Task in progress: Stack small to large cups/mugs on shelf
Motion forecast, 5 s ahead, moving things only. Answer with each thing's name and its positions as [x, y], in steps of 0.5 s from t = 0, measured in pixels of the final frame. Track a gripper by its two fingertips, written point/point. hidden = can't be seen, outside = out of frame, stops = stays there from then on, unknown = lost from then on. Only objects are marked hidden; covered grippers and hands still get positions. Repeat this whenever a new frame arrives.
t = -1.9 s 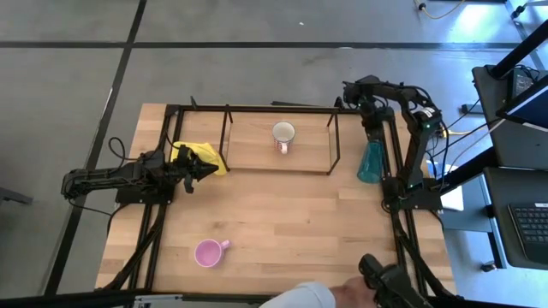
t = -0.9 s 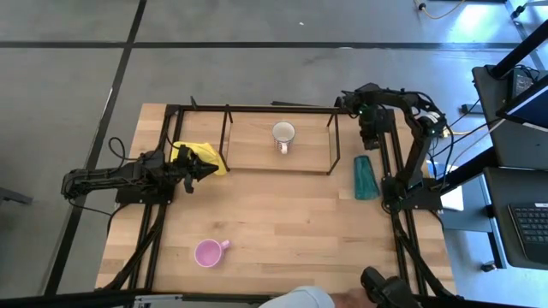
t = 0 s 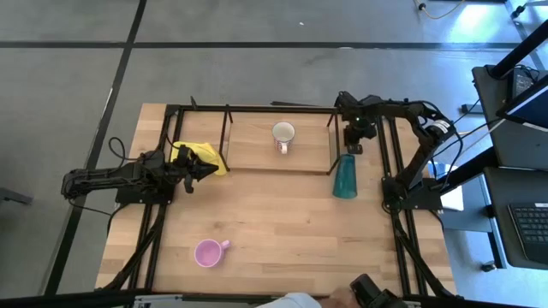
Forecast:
teal plastic cup: [345, 177] [346, 179] [346, 182] [344, 184] [339, 186] [336, 193] [336, 195] [336, 195] [336, 198] [336, 202] [340, 209]
robot's right gripper: [345, 146]/[345, 146] [338, 158]/[338, 158] [349, 156]/[349, 156] [351, 160]/[351, 160] [346, 163]/[346, 163] [340, 170]/[340, 170] [350, 175]/[350, 175] [349, 158]/[349, 158] [340, 166]/[340, 166] [339, 175]/[339, 175] [351, 187]/[351, 187]

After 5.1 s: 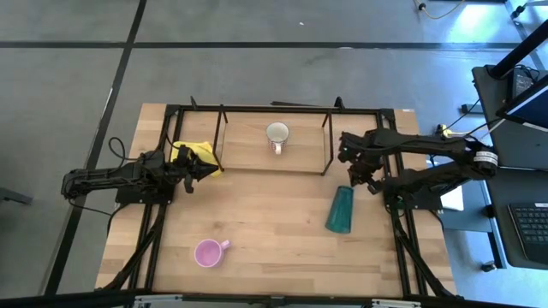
teal plastic cup: [341, 210] [341, 210] [336, 209] [329, 207] [323, 205] [321, 204] [322, 204] [327, 206] [332, 208] stops
robot's left gripper: [219, 168]/[219, 169] [219, 168]/[219, 169] [219, 168]/[219, 169] [219, 168]/[219, 169] [219, 168]/[219, 169] [219, 168]/[219, 169] [219, 168]/[219, 169] [215, 158]/[215, 159] [205, 193]/[205, 193] [187, 180]/[186, 180] [209, 183]/[209, 184]
robot's right gripper: [353, 187]/[353, 187] [356, 144]/[358, 147] [357, 137]/[359, 140] [345, 118]/[348, 119] [313, 161]/[315, 158] [288, 183]/[290, 181] [264, 199]/[264, 196] [279, 198]/[279, 194] [283, 202]/[284, 198] [284, 199]/[284, 195] [287, 182]/[288, 179]

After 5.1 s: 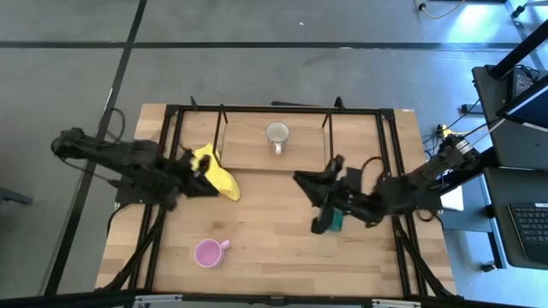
robot's left gripper: [220, 194]/[220, 195] [267, 213]/[267, 214] [296, 230]/[296, 231] [297, 242]/[297, 243] [292, 250]/[292, 251] [291, 242]/[291, 243] [291, 239]/[291, 240] [290, 242]/[289, 243] [287, 248]/[287, 248] stops
robot's right gripper: [294, 179]/[295, 175] [345, 192]/[348, 188] [339, 218]/[340, 216] [327, 191]/[327, 191] [315, 229]/[315, 228] [325, 189]/[325, 189] [364, 250]/[364, 250] [305, 231]/[305, 229] [300, 168]/[301, 166] [312, 163]/[313, 162] [323, 106]/[323, 106]

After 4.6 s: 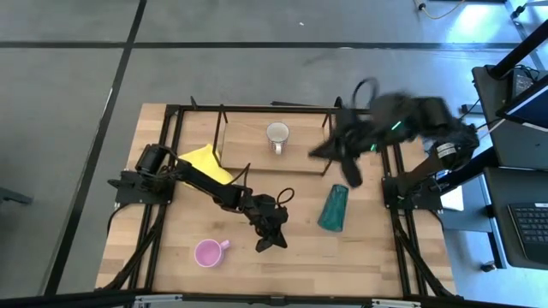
robot's left gripper: [286, 247]/[286, 247] [284, 248]/[284, 248] [284, 245]/[284, 245] [284, 243]/[284, 243] [286, 241]/[286, 241] [286, 245]/[286, 246] [283, 256]/[283, 256] stops
robot's right gripper: [307, 157]/[307, 157] [324, 93]/[323, 93] [367, 76]/[367, 76] [366, 128]/[366, 128] [365, 155]/[365, 155] [356, 164]/[356, 164] [335, 170]/[335, 170] [336, 173]/[336, 172] [350, 177]/[350, 177] [349, 183]/[349, 183] [343, 189]/[343, 189]

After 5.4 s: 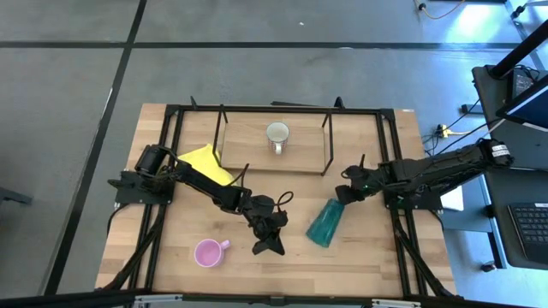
teal plastic cup: [325, 223] [320, 229] [320, 229] [320, 236] [310, 237] [299, 233] [295, 233] [299, 238] [299, 244] stops
robot's left gripper: [284, 254]/[284, 254] [283, 255]/[283, 255] [289, 251]/[289, 251] [292, 250]/[292, 250] [292, 250]/[292, 250] [282, 268]/[282, 268] [284, 262]/[284, 262] [288, 253]/[288, 253] [289, 254]/[289, 254] [286, 263]/[286, 263] [292, 257]/[292, 257]
robot's right gripper: [340, 199]/[340, 199] [340, 216]/[340, 216] [345, 208]/[345, 208] [334, 217]/[334, 217] [324, 221]/[324, 221] [323, 212]/[323, 212] [314, 208]/[314, 208] [310, 217]/[310, 217] [303, 228]/[303, 228] [297, 224]/[298, 223] [306, 232]/[306, 232]

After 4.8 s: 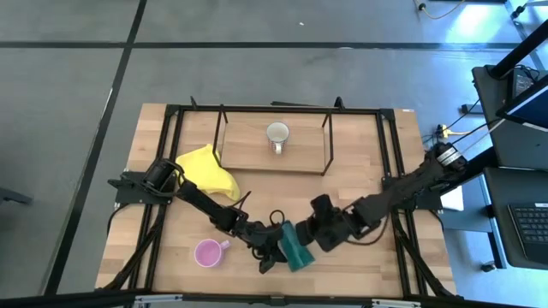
teal plastic cup: [294, 246] [303, 241] [306, 237] [306, 233] [305, 233] [306, 235] [308, 239] [307, 235] [305, 230] [304, 225] [305, 223]
robot's left gripper: [287, 262]/[287, 262] [292, 258]/[292, 258] [293, 244]/[293, 244] [288, 207]/[288, 207] [295, 202]/[295, 202] [293, 215]/[293, 215] [289, 233]/[289, 233] [289, 233]/[289, 233] [289, 233]/[289, 233] [289, 233]/[289, 233] [273, 224]/[273, 228]
robot's right gripper: [302, 225]/[302, 225] [315, 263]/[315, 263] [317, 259]/[317, 259] [318, 253]/[318, 253] [317, 252]/[317, 252] [320, 249]/[320, 249] [323, 232]/[323, 232] [305, 226]/[305, 226] [302, 224]/[302, 224] [300, 212]/[304, 210] [320, 221]/[332, 215]

